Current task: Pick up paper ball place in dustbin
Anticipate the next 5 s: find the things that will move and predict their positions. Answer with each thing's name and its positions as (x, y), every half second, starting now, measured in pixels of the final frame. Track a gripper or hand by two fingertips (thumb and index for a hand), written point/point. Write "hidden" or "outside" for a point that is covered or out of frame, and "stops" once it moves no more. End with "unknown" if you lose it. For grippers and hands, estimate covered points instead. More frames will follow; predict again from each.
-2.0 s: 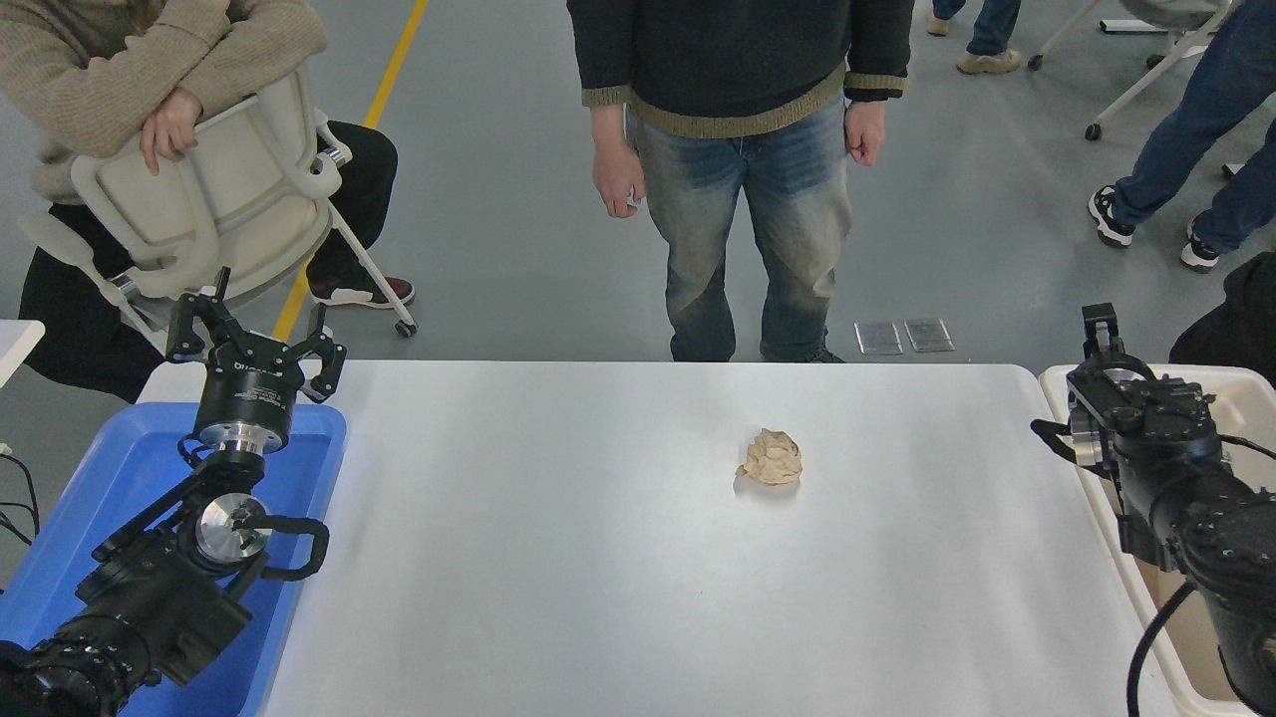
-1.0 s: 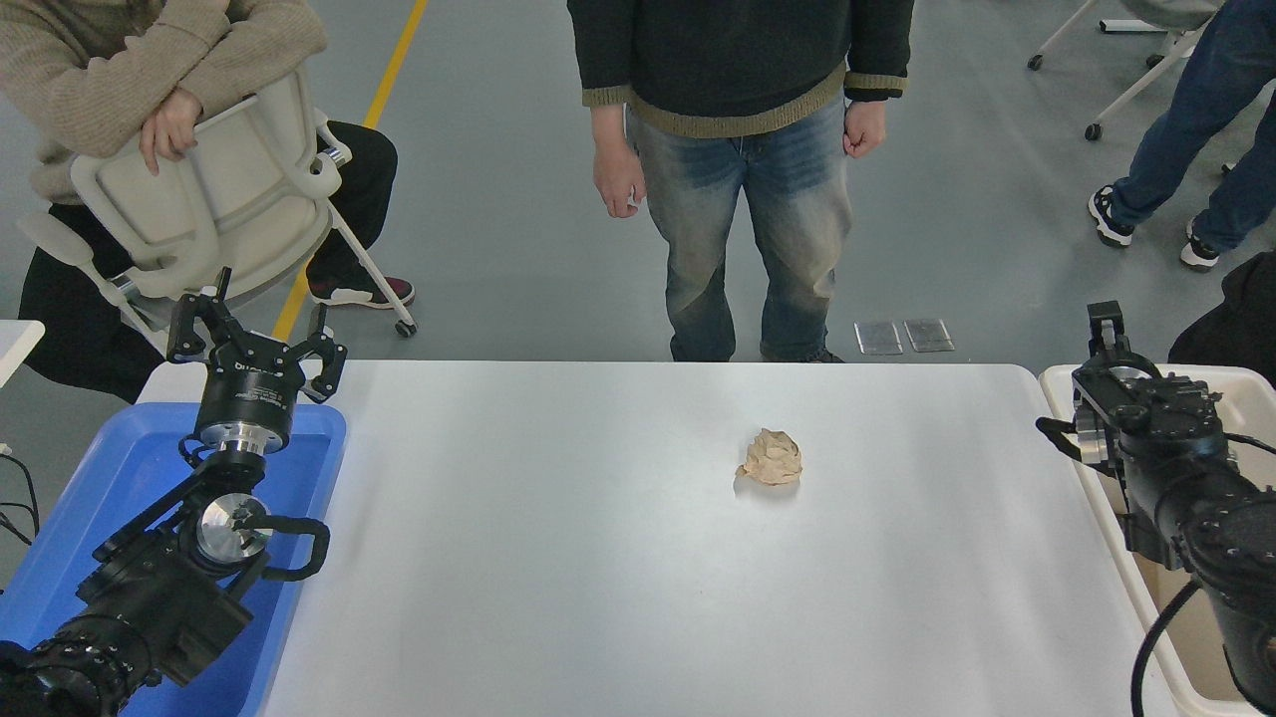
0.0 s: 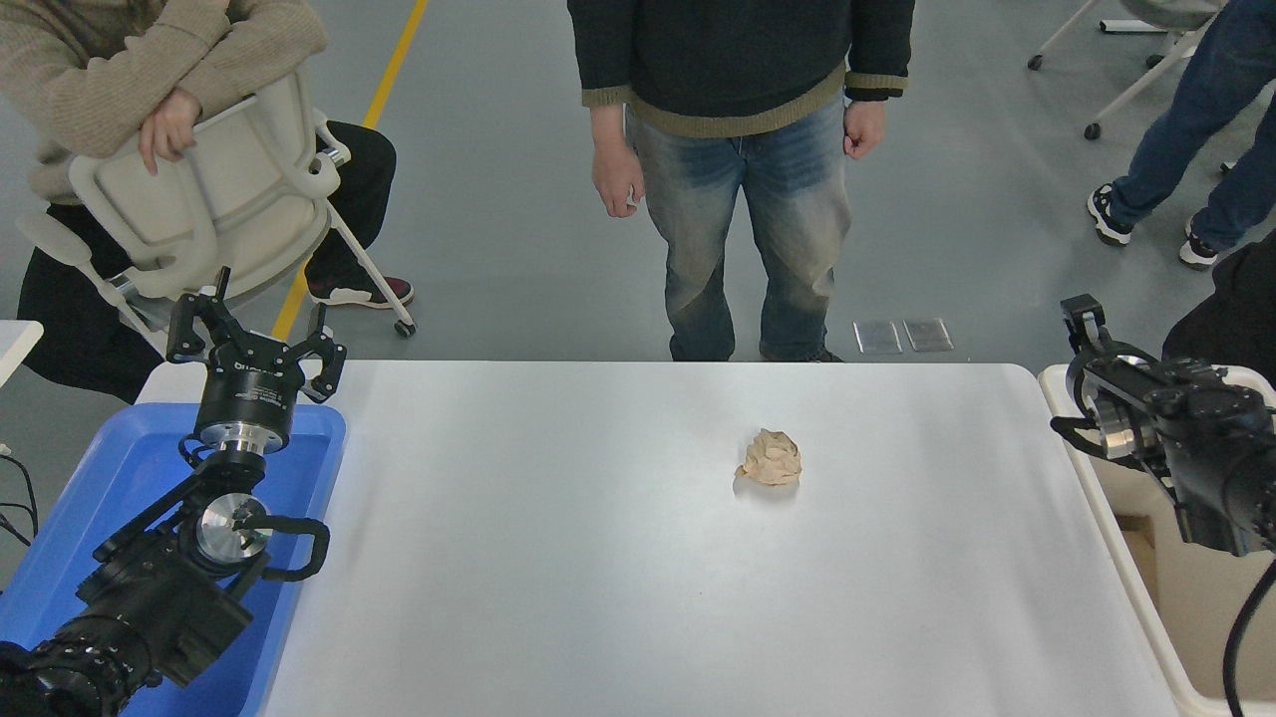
standing person's left hand: (640, 197)/(630, 215) (643, 197)/(632, 215) (640, 197)/(630, 215) (642, 197)/(630, 215) (642, 197)/(630, 215) (640, 195)/(630, 213) (642, 197)/(630, 215) (644, 199)/(632, 215) (656, 205)/(644, 224) (667, 209)/(655, 230) (657, 206)/(645, 227)
robot's right gripper: (1088, 327)/(1104, 401) (1009, 285)/(1071, 339) (955, 285)/(1046, 315) (895, 314)/(1006, 322) (861, 330)/(973, 333) (789, 365)/(883, 371) (753, 423)/(831, 420) (778, 427)/(851, 435) (773, 433)/(837, 463) (763, 431)/(813, 469) (774, 452)/(779, 455)

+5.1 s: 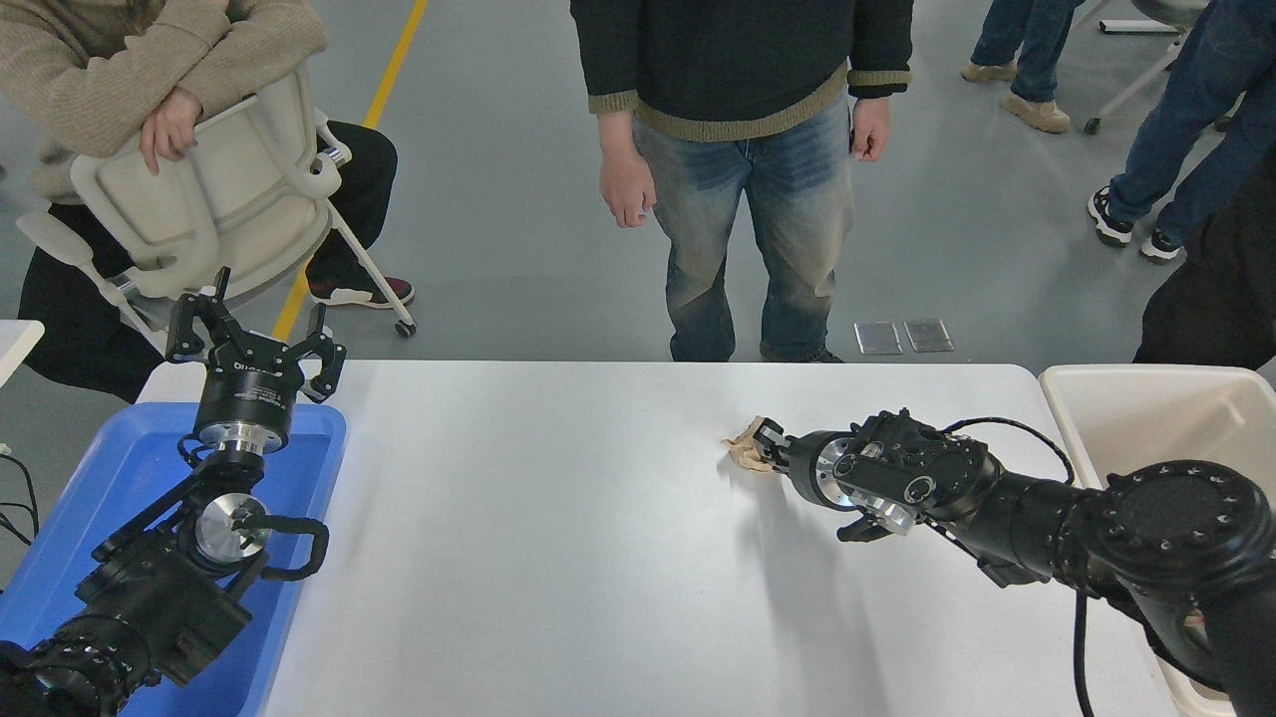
crumpled brown paper ball: (756, 446) (752, 438) (745, 439) (819, 411) (857, 365) (927, 333) (1122, 326) (1248, 405) (1268, 471) (1270, 494) (1190, 543)
seated person's left hand: outside outside (237, 10)/(255, 6) (120, 84)/(136, 97) (107, 131)/(115, 156) stops
seated person's right hand: (146, 139)/(156, 171) (146, 139)/(156, 171) (144, 139)/(154, 173) (149, 139)/(173, 167) (158, 129)/(169, 155) (153, 120)/(167, 145) (149, 119)/(163, 142) (146, 131)/(163, 145) outside outside outside
robot's right gripper: (777, 455)/(777, 455) (778, 456)/(778, 456) (754, 450)/(754, 450) (841, 418)/(841, 418) (887, 362)/(887, 362) (936, 331)/(936, 331) (1144, 314)/(1144, 314) outside outside outside (1252, 504)/outside

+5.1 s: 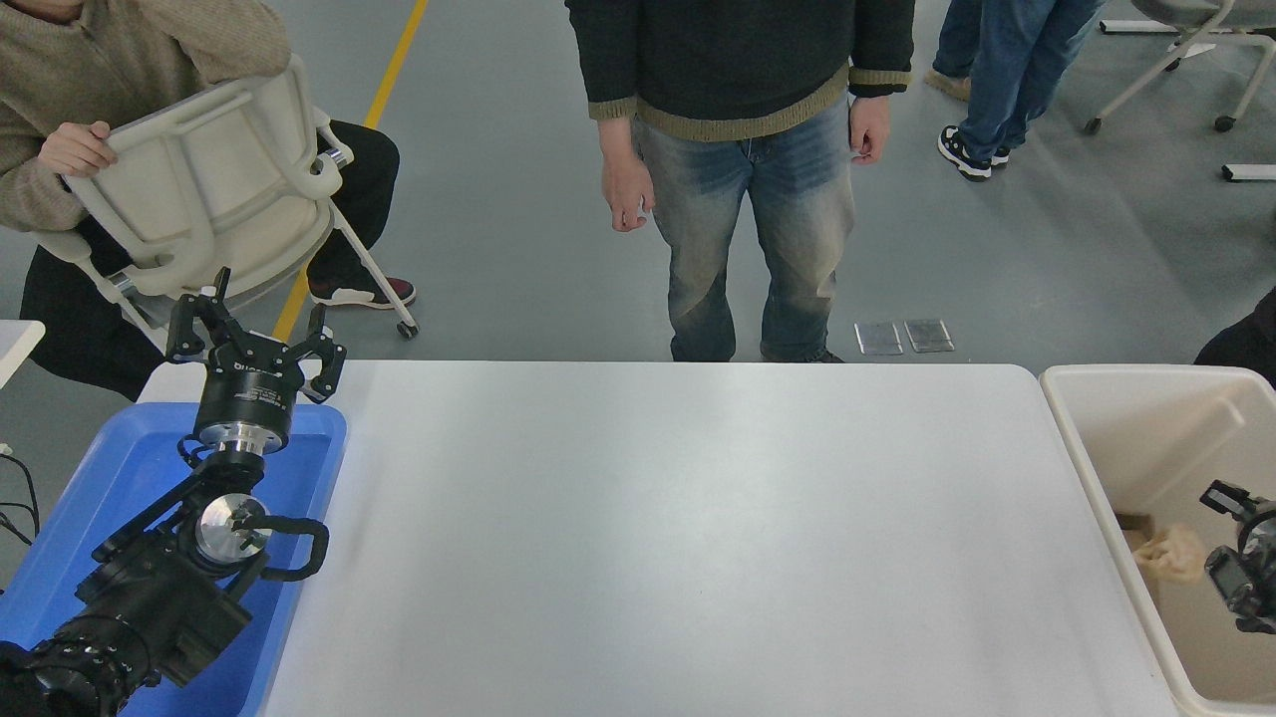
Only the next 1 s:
robot's right gripper: (1251, 495)/outside (1232, 483)/outside (1153, 433)/(1245, 482)

